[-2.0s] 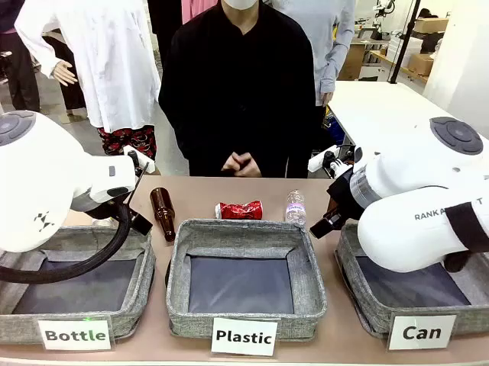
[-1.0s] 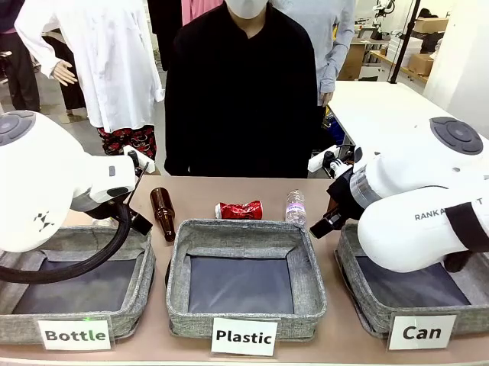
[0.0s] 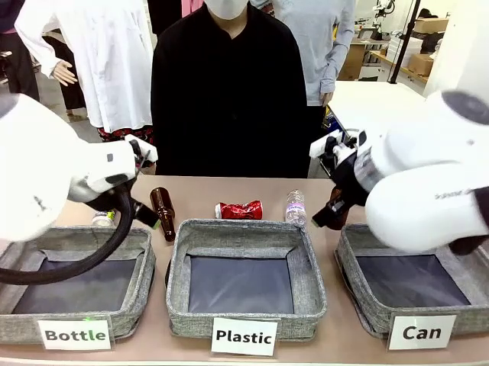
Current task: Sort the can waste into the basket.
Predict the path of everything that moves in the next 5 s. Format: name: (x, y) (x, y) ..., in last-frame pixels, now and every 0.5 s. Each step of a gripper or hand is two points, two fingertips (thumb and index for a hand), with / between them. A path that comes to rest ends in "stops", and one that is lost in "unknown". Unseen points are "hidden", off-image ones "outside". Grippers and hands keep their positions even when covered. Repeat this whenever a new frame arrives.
large clear plastic bottle: hidden (388, 201) (388, 201) (388, 201) (388, 201) (388, 201) (388, 201) (389, 201) (390, 162) (305, 171) (254, 213)
hand on the right: outside outside outside outside outside (274, 141)/(274, 148) (330, 160)/(340, 167) (364, 181)/(387, 184) (353, 162)/(383, 148) (288, 156)/(307, 151) (255, 185)/(268, 189)
robot's left gripper: (156, 223)/(129, 208) (56, 167)/(40, 170) outside outside outside outside stops
robot's right gripper: (342, 202)/(316, 220) (402, 171)/(382, 170) outside outside outside outside (397, 171)/(364, 174) outside outside outside (384, 175)/(353, 173)

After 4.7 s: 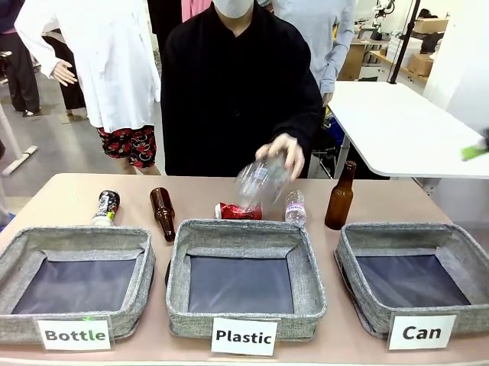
large clear plastic bottle: (262, 181) (249, 235) (238, 278) stops
brown glass bottle: (340, 197) (340, 197) (340, 197) (340, 197) (340, 197) (340, 197) (340, 197) (340, 197) (340, 197) (340, 197) (319, 191)
hand on the right: (257, 157)/(270, 159) (254, 203)/(267, 209) (252, 240)/(264, 249) outside outside outside outside outside outside (309, 174)/(319, 181) (315, 199)/(336, 210)
robot's right gripper: outside/(467, 157) (387, 170)/(357, 167) outside outside (460, 171)/(430, 161) (374, 170)/(344, 176) (366, 167)/(339, 180) (294, 166)/(285, 187) (247, 176)/(248, 201) (254, 176)/(255, 201) (257, 170)/(259, 195)

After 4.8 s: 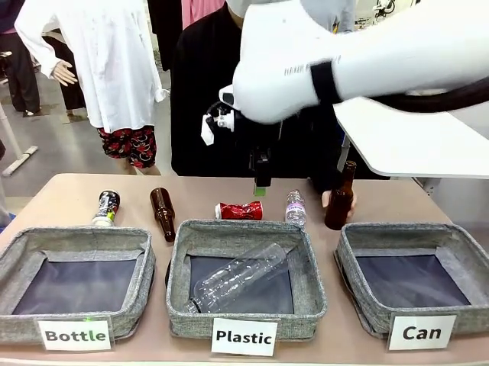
brown glass bottle: (340, 197) (287, 181) (234, 165) (182, 148) (117, 209) (108, 270) (114, 278) stops
hand on the left: outside outside outside (176, 143)/(158, 167) (136, 200)/(104, 213) (122, 253)/(94, 269) (147, 189)/(133, 200) (204, 149)/(200, 155) (218, 144)/(216, 149) (220, 145)/(218, 150) (223, 146)/(221, 152)
hand on the right: (324, 205)/(348, 217) (302, 190)/(318, 199) (280, 175)/(289, 182) (258, 159)/(259, 165) (253, 154)/(252, 158) (253, 155)/(252, 161) (257, 172)/(263, 176) outside outside outside outside
robot's right gripper: (257, 171)/(259, 196) (257, 170)/(259, 195) (255, 170)/(258, 195) (280, 183)/(294, 209) (394, 219)/(392, 244) (451, 207)/(437, 208) (448, 207)/(431, 206) (339, 168)/(316, 179) (291, 149)/(273, 168) (271, 162)/(258, 181) (238, 173)/(243, 193)

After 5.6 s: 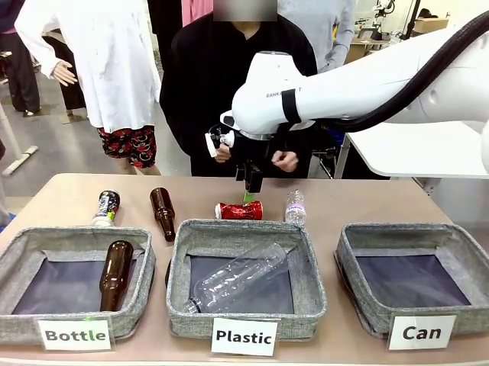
small water bottle with pink label: (296, 210) (296, 210) (288, 205) (246, 213) (213, 256) (219, 256) (224, 257) stops
hand on the left: (230, 149)/(229, 156) (232, 145)/(231, 151) (234, 147)/(233, 153) (231, 149)/(230, 155) (224, 151)/(224, 157) (227, 150)/(227, 156) (228, 148)/(229, 154) (224, 147)/(225, 153) (217, 147)/(218, 153) (211, 147)/(211, 153) (217, 146)/(215, 152)
hand on the right: (273, 160)/(276, 164) (283, 206)/(294, 207) (278, 196)/(289, 197) (247, 194)/(253, 202) (218, 223)/(214, 234) (242, 184)/(240, 191) (261, 153)/(260, 156) outside outside outside outside
robot's right gripper: (240, 183)/(247, 201) (240, 174)/(245, 193) (260, 137)/(265, 163) (363, 147)/(356, 166) (435, 176)/(424, 166) (449, 185)/(442, 156) (435, 183)/(423, 157) (330, 163)/(301, 155) (330, 163)/(301, 155) (315, 165)/(285, 163) (321, 151)/(297, 154)

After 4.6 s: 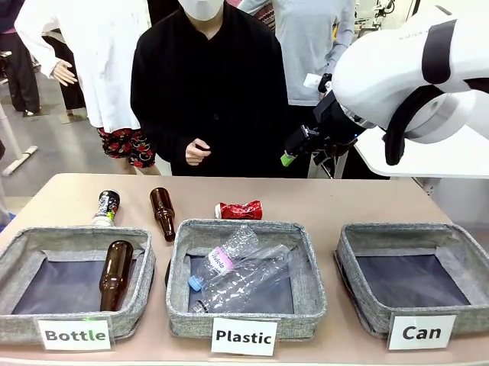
brown glass bottle: (163, 212) (163, 212) (163, 212) (163, 212) (163, 211) (163, 210) (120, 217) (83, 246) (73, 281) (67, 280) (60, 280)
hand on the left: (209, 147)/(210, 153) (219, 146)/(217, 151) (227, 147)/(223, 152) (208, 156)/(203, 161) (186, 176)/(178, 180) (175, 200)/(163, 204) (133, 210)/(112, 215) (100, 236)/(71, 245) (98, 248)/(70, 257) (102, 214)/(81, 217) outside
robot's right gripper: (315, 165)/(285, 163) (313, 151)/(292, 156) (266, 178)/(264, 195) (262, 178)/(258, 197) (257, 180)/(257, 202) (286, 159)/(284, 178) (338, 161)/(335, 179) (299, 171)/(299, 191) (274, 170)/(278, 188) (265, 176)/(271, 194) (252, 195)/(256, 213)

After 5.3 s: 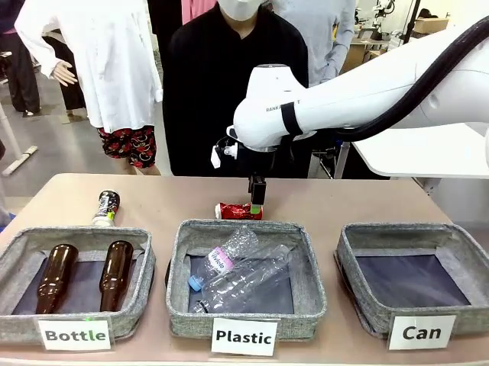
crushed red can: (238, 211) (238, 211) (238, 211) (238, 211) (240, 210) (241, 205) (249, 185) (299, 170) (372, 173) (419, 201) (416, 215)
robot's right gripper: (253, 195)/(254, 213) (257, 196)/(255, 216) (255, 206)/(253, 225) (254, 213)/(253, 226) (254, 219)/(253, 223) (255, 221)/(254, 224) (257, 203)/(257, 203) (303, 165)/(303, 165) (389, 188)/(389, 188) (442, 232)/(442, 232) (424, 217)/(444, 238)

